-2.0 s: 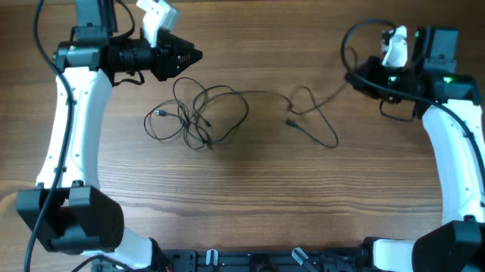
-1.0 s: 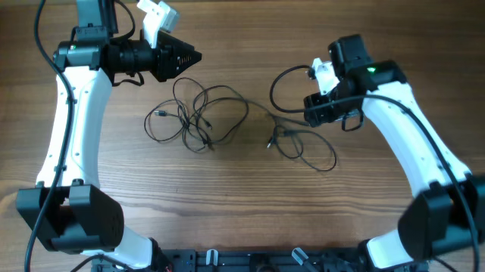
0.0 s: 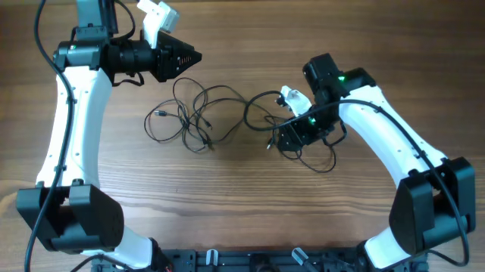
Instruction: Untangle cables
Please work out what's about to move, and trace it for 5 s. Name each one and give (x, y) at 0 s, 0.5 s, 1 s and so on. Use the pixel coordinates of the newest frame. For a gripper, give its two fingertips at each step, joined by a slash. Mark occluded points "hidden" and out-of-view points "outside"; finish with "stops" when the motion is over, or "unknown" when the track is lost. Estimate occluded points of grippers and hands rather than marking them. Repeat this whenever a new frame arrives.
short black cable: (305, 147) (305, 147) (307, 144) (309, 127) (308, 111) (320, 100) (382, 75) (430, 71) (412, 85) stops
thin black USB cable: (186, 117) (186, 117) (186, 117) (188, 118) (199, 125) stops
long black cable: (227, 117) (227, 117) (227, 117) (229, 118) (234, 127) (232, 132) stops
robot's left gripper: (194, 51)/(200, 56) (166, 43)/(174, 47) (142, 67)/(154, 68) (150, 71)/(162, 73) (154, 71)/(166, 72) (155, 71)/(167, 72) (155, 72)/(167, 73) (158, 74)/(169, 74) (170, 76)/(181, 78) stops
robot's right gripper: (279, 146)/(295, 139) (281, 151)/(298, 145) (288, 145)/(289, 145) (291, 107)/(291, 107) (306, 95)/(306, 95) (310, 81)/(310, 81) (411, 30)/(411, 30) outside outside (448, 44)/(460, 53) (402, 72)/(414, 80)

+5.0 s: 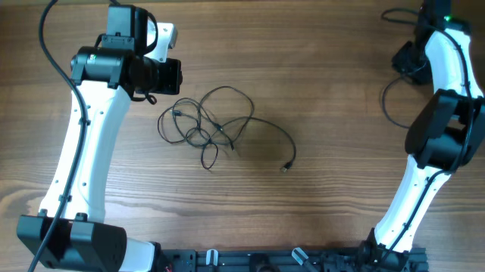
robot's left gripper: (170, 78)/(181, 79) (170, 78)/(181, 79) (170, 78)/(181, 79) (170, 76)/(181, 77) (172, 74)/(183, 75) (185, 76)/(196, 78) (188, 82)/(199, 84) (188, 83)/(198, 85) (188, 83)/(198, 85) (189, 81)/(198, 83) (190, 79)/(200, 81)
robot's right gripper: (402, 72)/(414, 80) (404, 74)/(416, 84) (402, 79)/(415, 91) (386, 61)/(399, 73) (392, 65)/(407, 77) (402, 67)/(418, 80) (404, 74)/(419, 87) (412, 82)/(412, 82) (407, 80)/(414, 87) (399, 76)/(410, 86) (409, 67)/(421, 78)

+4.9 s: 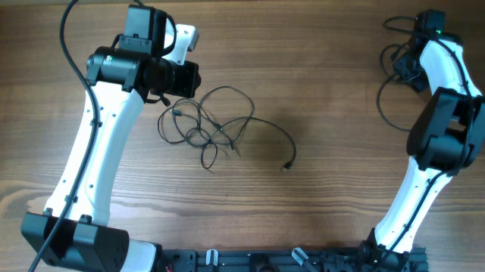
short black cable: (403, 86) (403, 86) (403, 86) (403, 86) (403, 86) (404, 87) (404, 90) (433, 68) (473, 78) (474, 84) (468, 87)
robot's left gripper: (189, 79)/(200, 81) (190, 78)/(200, 81) (195, 79)/(205, 82) (195, 79)/(205, 82) (200, 83)/(209, 86) (201, 84)/(211, 86) (201, 84)/(211, 86) (201, 84)/(211, 86) (203, 86)/(212, 89) (218, 91)/(226, 94) (219, 91)/(229, 94)
robot's right gripper: (407, 74)/(419, 85) (401, 60)/(415, 73) (396, 67)/(410, 80) (395, 74)/(409, 88) (391, 67)/(410, 84) (404, 81)/(404, 81) (403, 83)/(404, 84) (481, 31)/(481, 31) outside outside (475, 67)/outside

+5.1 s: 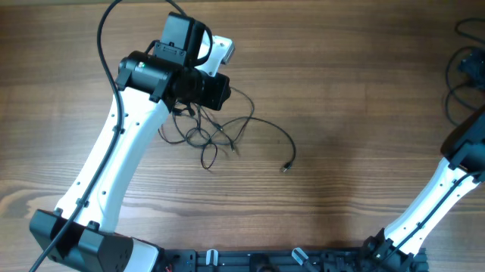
thin black USB cable: (200, 125) (200, 125) (200, 125) (200, 125) (200, 125) (200, 125) (200, 125) (201, 127) (203, 130) (222, 107) (245, 79)
long black cable: (231, 132) (231, 132) (231, 132) (231, 132) (231, 132) (231, 132) (231, 132) (232, 132) (233, 132) (240, 121) (248, 107)
robot's left gripper: (220, 90)/(229, 93) (198, 68)/(209, 71) (118, 63)/(130, 62) (123, 66)/(137, 65) (136, 71)/(150, 74) (138, 74)/(151, 77) (128, 73)/(142, 73) (129, 73)/(142, 73) (129, 74)/(142, 74) (137, 75)/(152, 75) (189, 81)/(200, 85)
robot's right gripper: (470, 67)/outside outside (366, 34)/(411, 44) (268, 69)/(308, 59) (239, 95)/(269, 79) (210, 111)/(235, 90) (187, 126)/(210, 107) (186, 122)/(206, 105) (204, 118)/(204, 118) (257, 42)/(258, 42) (260, 36)/(260, 36)

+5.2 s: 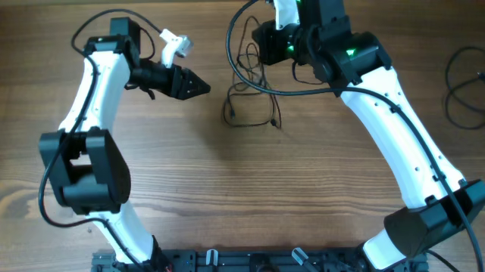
thin black USB cable: (254, 68) (251, 68) (249, 68) (251, 69) (252, 70) (249, 67) (245, 66) (239, 71) (224, 70) (187, 64) (182, 77)
long black cable: (252, 101) (250, 102) (249, 103) (249, 103) (249, 103) (249, 103) (249, 103) (253, 103) (246, 100) (229, 106) (228, 114)
robot's left gripper: (201, 84)/(210, 89) (220, 73)/(227, 81) (229, 72)/(238, 81) (240, 81)/(248, 89) (235, 86)/(247, 96) (227, 79)/(240, 89) (229, 72)/(234, 75) (215, 81)/(215, 81) (196, 43)/(196, 43) (177, 25)/(177, 26) (185, 30)/(187, 31)
robot's right gripper: (253, 35)/(253, 35) (245, 38)/(245, 37) (245, 37)/(246, 37) (245, 37)/(246, 37) (245, 36)/(246, 36) (245, 34)/(245, 34) (241, 33)/(241, 33) (254, 37)/(255, 37) (267, 33)/(302, 31) (254, 46)/(289, 43) (229, 51)/(262, 46)

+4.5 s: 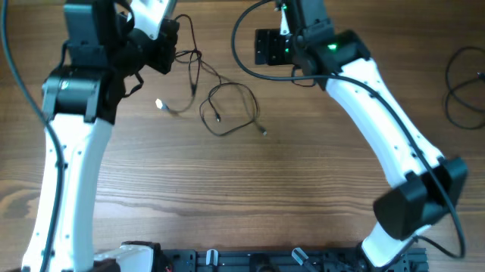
thin black USB cable: (187, 64) (182, 77) (178, 89) (173, 102) (171, 103) (202, 91) (232, 79) (259, 69) (270, 68) stops
long black cable: (229, 106) (228, 114) (228, 122) (227, 130) (227, 130) (235, 126) (244, 122) (251, 120) (256, 121) stops
robot's left gripper: (177, 25)/(177, 26) (185, 30)/(187, 31) (124, 20)/(134, 22) (133, 33)/(143, 34) (133, 34)/(143, 35) (133, 38)/(145, 40) (157, 57)/(168, 57) (195, 66)/(205, 67) (249, 82)/(255, 87) (268, 87)/(272, 94) (278, 98)/(278, 98)
robot's right gripper: (254, 46)/(289, 43) (229, 51)/(262, 46) (200, 85)/(227, 74) (185, 116)/(206, 96) (168, 110)/(184, 91) (209, 75)/(209, 75) (245, 21)/(245, 21) outside outside outside outside

